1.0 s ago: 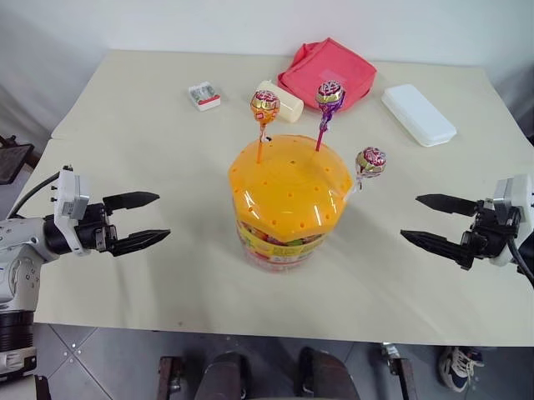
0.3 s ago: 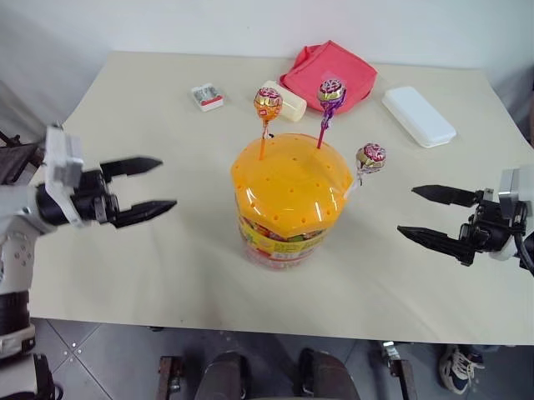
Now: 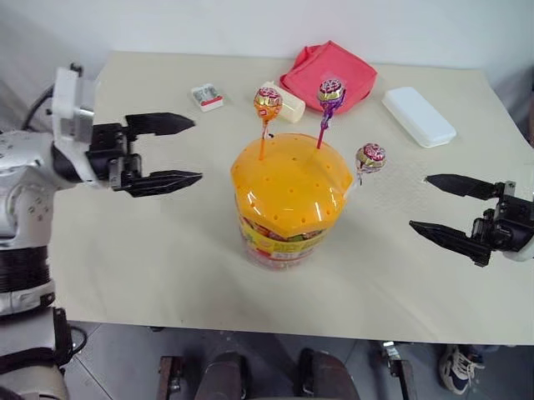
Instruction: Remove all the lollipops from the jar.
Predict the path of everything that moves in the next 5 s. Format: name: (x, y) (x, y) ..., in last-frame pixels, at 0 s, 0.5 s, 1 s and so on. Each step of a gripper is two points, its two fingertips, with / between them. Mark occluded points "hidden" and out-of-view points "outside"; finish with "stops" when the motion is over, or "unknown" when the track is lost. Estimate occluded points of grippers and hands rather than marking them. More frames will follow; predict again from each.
orange lollipop: (265, 122) (265, 122) (270, 121) (224, 64) (165, 86) (102, 209) (109, 217) stops
pink lollipop with white stick: (365, 168) (365, 168) (365, 168) (364, 165) (363, 163) (363, 163) (363, 163) (357, 162) (355, 160) (353, 158) (431, 88)
left gripper: (196, 124)/(203, 176) (265, 91)/(263, 162) (271, 124)/(274, 130) (224, 60)/(228, 65) (167, 85)/(170, 91) (107, 208)/(111, 219) (125, 189)/(132, 194) (169, 107)/(194, 134) (183, 121)/(189, 165) (184, 136)/(177, 190) (184, 133)/(175, 189)
right gripper: (425, 178)/(409, 223) (436, 168)/(416, 221) (451, 168)/(424, 218) (441, 160)/(419, 213) (427, 153)/(409, 205) (406, 151)/(393, 199) (411, 152)/(397, 201) (398, 165)/(379, 212) (366, 159)/(353, 189) (335, 159)/(332, 166) (416, 86)/(411, 93)

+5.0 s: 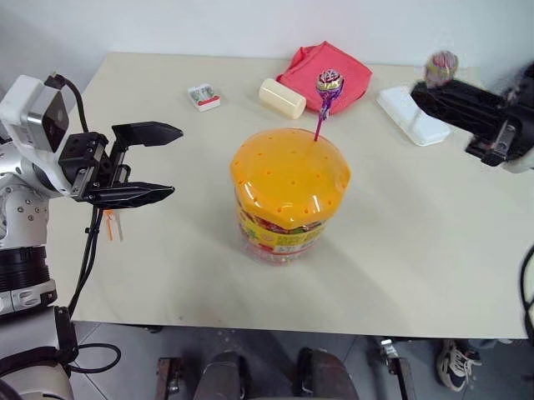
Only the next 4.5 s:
orange lollipop: (106, 218) (106, 218) (106, 218) (106, 218) (103, 220) (97, 225) stops
pink lollipop with white stick: (431, 88) (456, 221) (456, 239) (460, 237) (456, 236) (452, 234) stops
purple lollipop: (322, 102) (322, 102) (322, 102) (320, 102) (316, 102) (310, 102) (338, 67) (419, 77) (444, 164) (416, 177)
left gripper: (184, 133)/(175, 189) (187, 136)/(179, 191) (170, 140)/(164, 190) (156, 142)/(152, 190) (150, 139)/(146, 189) (143, 138)/(141, 192) (142, 141)/(140, 196) (152, 142)/(148, 195) (162, 143)/(158, 194) (163, 146)/(159, 196)
right gripper: (416, 86)/(411, 93) (451, 218)/(446, 222) (456, 240)/(447, 243) (442, 183)/(415, 203) (377, 127)/(362, 156) (316, 119)/(310, 136) (324, 77)/(321, 83) (409, 80)/(405, 86) (439, 168)/(435, 171) (411, 180)/(407, 183)

